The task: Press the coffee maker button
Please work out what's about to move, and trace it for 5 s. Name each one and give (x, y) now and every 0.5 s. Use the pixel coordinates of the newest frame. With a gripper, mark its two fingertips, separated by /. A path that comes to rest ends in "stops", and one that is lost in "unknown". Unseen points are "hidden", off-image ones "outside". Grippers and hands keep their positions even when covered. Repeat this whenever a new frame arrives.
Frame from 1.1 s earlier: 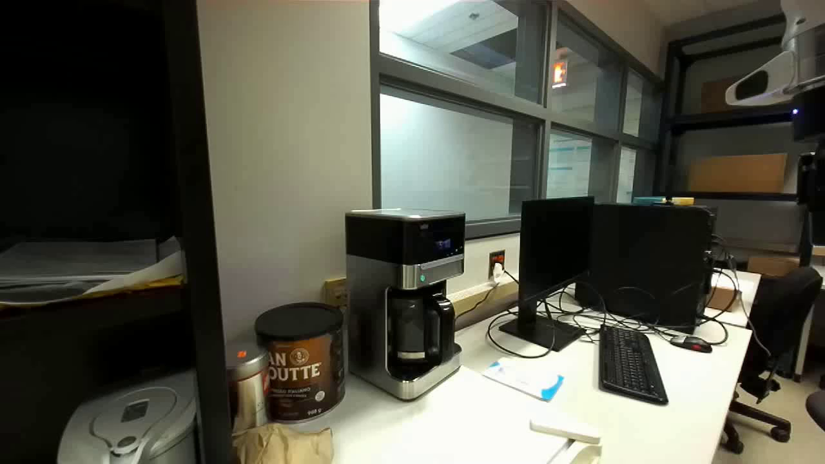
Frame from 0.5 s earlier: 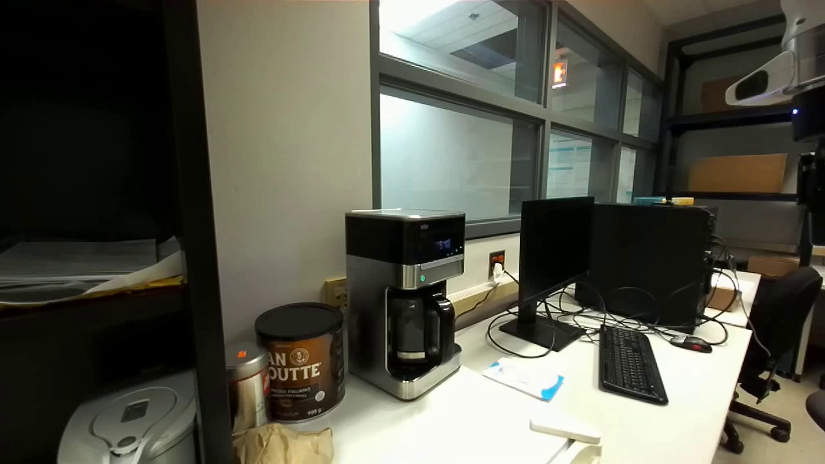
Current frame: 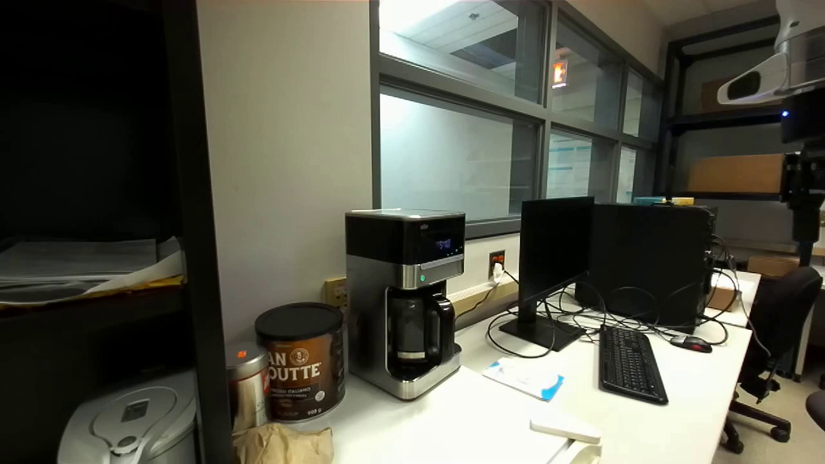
gripper: (803, 241)/outside (696, 238)/(737, 264) (606, 246)/(642, 277) (550, 264)/(566, 282) (517, 252)/(518, 253) (496, 240)/(496, 241) (478, 257)/(479, 257) (466, 259)/(467, 260) (459, 263)/(459, 264) (457, 262)/(457, 263) (453, 260)/(453, 261)

